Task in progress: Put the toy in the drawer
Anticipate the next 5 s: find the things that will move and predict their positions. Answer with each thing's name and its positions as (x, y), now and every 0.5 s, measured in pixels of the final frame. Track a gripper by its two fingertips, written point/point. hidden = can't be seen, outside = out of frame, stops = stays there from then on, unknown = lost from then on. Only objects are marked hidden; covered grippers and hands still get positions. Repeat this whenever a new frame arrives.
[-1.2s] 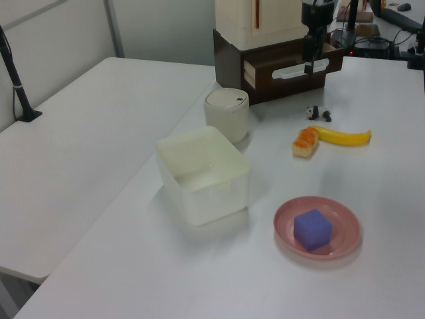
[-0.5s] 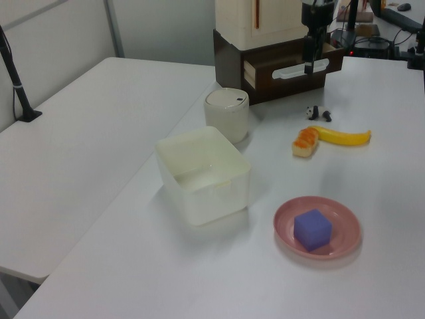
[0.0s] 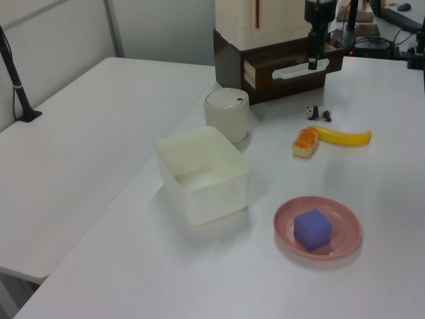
toy panda: (319, 114) (319, 114) (319, 114) (319, 114) (318, 113) (317, 113) (312, 108) (303, 84) (299, 45) (305, 34) (304, 58)
gripper: (319, 55)/(313, 69) (334, 47)/(327, 60) (342, 61)/(333, 72) (336, 83)/(327, 95) (331, 101)/(322, 113) (324, 110)/(320, 115) (318, 107)/(315, 112) (309, 86)/(307, 92) (305, 38)/(302, 44) (309, 28)/(308, 36) (303, 32)/(301, 46)

